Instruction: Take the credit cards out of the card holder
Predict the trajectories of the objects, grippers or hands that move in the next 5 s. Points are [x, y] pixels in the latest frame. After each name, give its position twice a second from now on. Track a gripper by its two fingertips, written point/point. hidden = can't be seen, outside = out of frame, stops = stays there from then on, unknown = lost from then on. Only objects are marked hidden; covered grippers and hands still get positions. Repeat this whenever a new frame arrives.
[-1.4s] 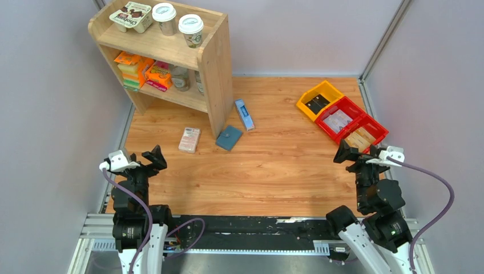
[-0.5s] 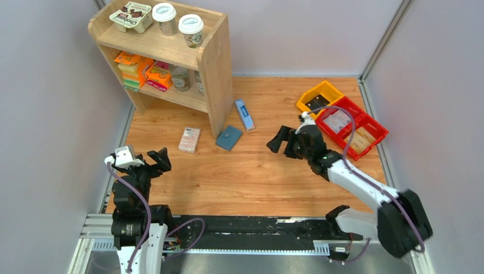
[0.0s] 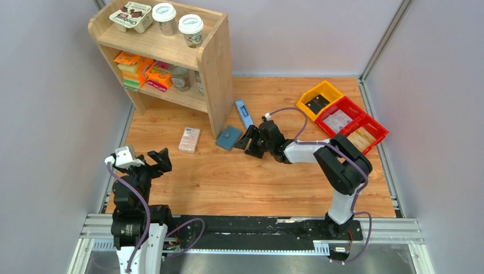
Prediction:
blue card holder: [229, 138] [231, 140] [232, 142] [241, 152] [248, 162] [249, 164] [249, 164] [248, 163] [248, 163] [248, 163] [252, 163]
robot's left gripper: [144, 154]/[165, 148] [149, 153]/[170, 148] [163, 153]/[181, 147] [201, 156]/[221, 158] [224, 157]/[243, 161] [232, 157]/[249, 162] [242, 160]/[250, 163] [245, 160]/[251, 163] [246, 163]/[247, 163] [241, 160]/[241, 160] [223, 166]/[223, 166]
robot's right gripper: [236, 145]/[245, 150] [231, 140]/[236, 145] [233, 142]/[234, 143] [248, 158]/[248, 159] [256, 168]/[258, 169] [255, 164]/[258, 167] [256, 164]/[256, 164] [256, 164]/[256, 164] [256, 164]/[256, 164] [257, 164]/[257, 164] [261, 163]/[264, 164]

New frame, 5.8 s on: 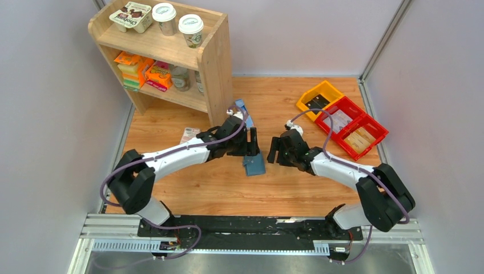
robot's left gripper: [242, 151]/[258, 151] [237, 158]/[253, 160] [235, 161]/[243, 162] [234, 165]/[234, 165] [237, 161]/[237, 161] [256, 151]/[256, 151] [236, 162]/[236, 162] [225, 171]/[225, 171] stops
robot's right gripper: [268, 158]/[284, 160] [276, 158]/[294, 161] [276, 158]/[295, 160] [264, 161]/[282, 159] [250, 159]/[270, 155] [265, 151]/[287, 150] [257, 157]/[278, 155] [248, 165]/[267, 161] [246, 166]/[264, 162] [239, 167]/[256, 164] [226, 172]/[240, 168]

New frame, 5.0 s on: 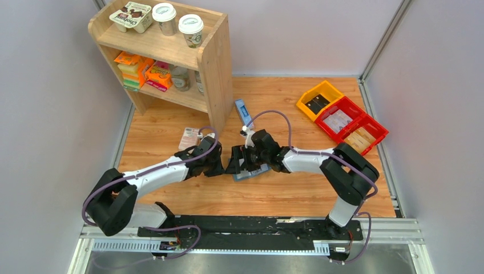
robot's left gripper: [223, 172]/[224, 172] [215, 163]/[222, 161] [233, 153]/[236, 152] [232, 165]/[232, 165] [232, 161]/[232, 161] [237, 154]/[242, 153] [246, 151]/[251, 150] [250, 159]/[254, 158] [246, 164]/[251, 162] stops
robot's right gripper: [226, 172]/[240, 168] [230, 171]/[235, 170] [234, 171]/[234, 171] [242, 163]/[242, 163] [256, 164]/[257, 164] stops

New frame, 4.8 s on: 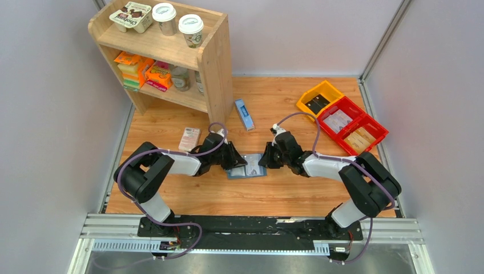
robot's left gripper: [245, 164]/[247, 163] [245, 163]/[249, 161] [245, 163]/[246, 163] [244, 163]/[244, 163] [242, 165]/[242, 165] [241, 166]/[241, 166] [241, 167]/[241, 167] [239, 167]/[240, 167] [241, 166]/[241, 166] [239, 167]/[239, 167] [237, 168]/[237, 168]

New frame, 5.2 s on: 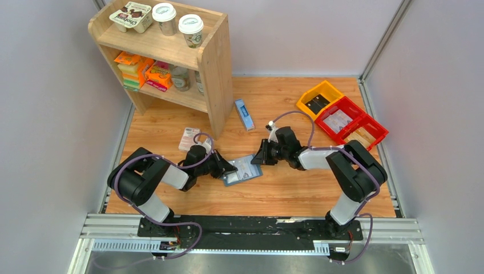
robot's left gripper: [236, 169]/[236, 169] [237, 169]/[237, 169] [236, 169]/[236, 169] [236, 169]/[237, 168] [234, 169]/[234, 169] [232, 170]/[232, 170] [228, 170]/[228, 170] [242, 161]/[242, 161] stops

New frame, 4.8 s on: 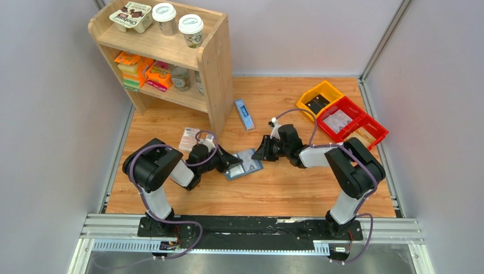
robot's right gripper: [252, 157]/[254, 157] [253, 158]/[255, 158] [252, 157]/[254, 157] [252, 156]/[253, 156] [252, 156]/[253, 156] [254, 157]/[256, 157] [255, 151]/[260, 151] [248, 155]/[252, 155] [247, 156]/[250, 156] [247, 151]/[252, 151] [242, 147]/[246, 146]

